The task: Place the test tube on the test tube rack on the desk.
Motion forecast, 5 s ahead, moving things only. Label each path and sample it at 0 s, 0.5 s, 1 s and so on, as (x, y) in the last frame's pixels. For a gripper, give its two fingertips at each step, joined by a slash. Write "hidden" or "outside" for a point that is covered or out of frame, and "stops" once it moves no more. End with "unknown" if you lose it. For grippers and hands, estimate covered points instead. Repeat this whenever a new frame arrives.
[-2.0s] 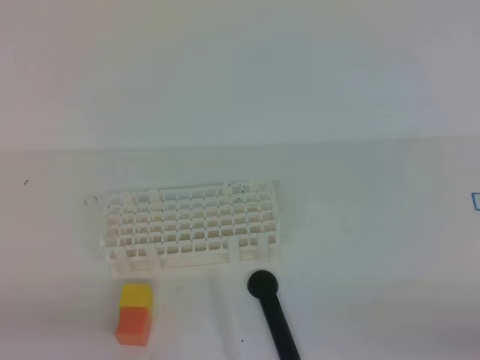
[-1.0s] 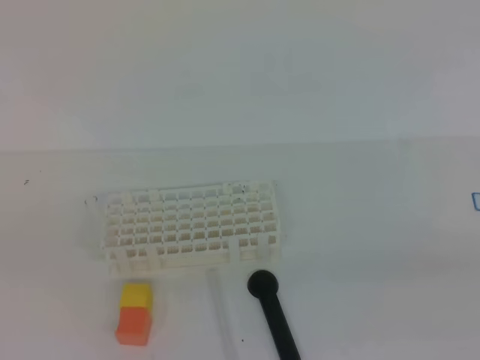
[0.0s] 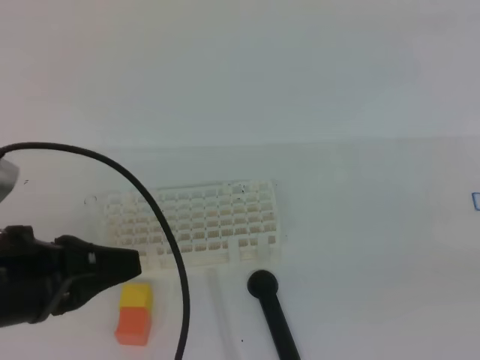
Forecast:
clear glass test tube: (223, 316) (223, 316) (223, 316) hidden hidden hidden hidden hidden hidden (172, 195) (19, 106)
left gripper: (139, 266)/(137, 256) (192, 309)/(169, 293) (244, 351)/(201, 330) (244, 352)/(204, 336) (244, 354)/(206, 342) (240, 355)/(211, 348) (227, 347)/(217, 344) (224, 344)/(215, 341) (209, 332)/(197, 329) (169, 247)/(155, 238) (63, 208)/(36, 197)

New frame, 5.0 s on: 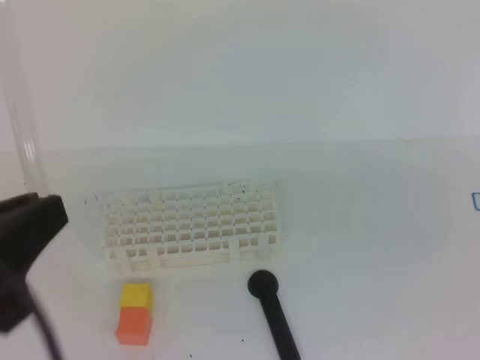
clear glass test tube: (19, 106) (41, 151) (63, 196) (72, 214) (72, 214) (72, 214) (76, 214) (73, 214) (108, 167) (135, 138) (147, 128)
left gripper: (63, 208)/(36, 197) (93, 249)/(67, 233) (123, 291)/(99, 269) (135, 308)/(111, 283) (135, 308)/(111, 283) (135, 308)/(111, 283) (137, 310)/(113, 286) (137, 309)/(105, 281) outside outside outside
right gripper: outside outside (175, 164)/(195, 112) (135, 169)/(157, 119) (69, 178)/(93, 131) (3, 187)/(29, 142) (19, 173)/(37, 146) (11, 175)/(31, 146) (55, 120)/(74, 93) (86, 86)/(105, 62) (99, 78)/(118, 54)

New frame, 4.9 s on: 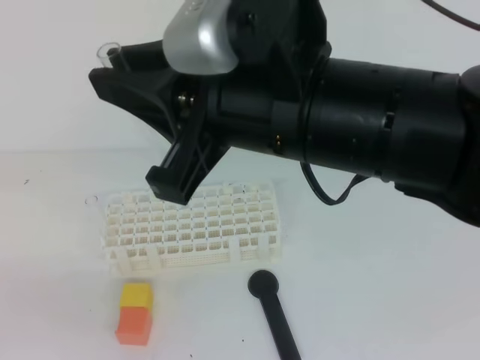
clear glass test tube: (141, 132) (169, 113) (172, 123) (125, 106) (115, 184) (110, 190) (118, 194) (122, 197) (122, 206) (123, 214) (124, 219)
right gripper: (94, 81)/(112, 57) (121, 65)/(141, 43) (127, 74)/(148, 55) (89, 56)/(113, 42) (81, 148)/(100, 138) (77, 155)/(95, 146) (87, 161)/(104, 152) (93, 166)/(109, 157) (93, 178)/(109, 170) (96, 189)/(112, 181) (98, 194)/(114, 186)

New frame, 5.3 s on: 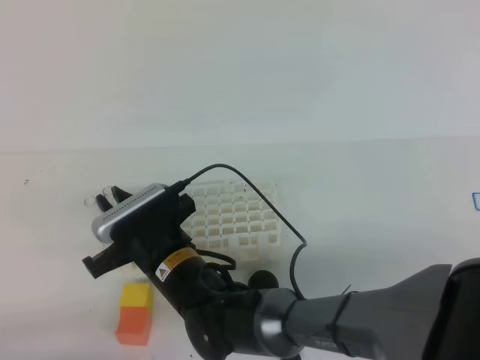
clear glass test tube: (125, 221) (125, 222) (126, 223) (126, 224) (125, 225) hidden hidden hidden hidden (117, 227) (116, 227)
right gripper: (99, 197)/(115, 189) (100, 204)/(117, 195) (102, 212)/(119, 201) (101, 216)/(120, 204) (92, 196)/(111, 184) (85, 179)/(108, 160) (84, 184)/(113, 155) (76, 182)/(107, 149) (67, 179)/(101, 143) (36, 132)/(73, 70) outside

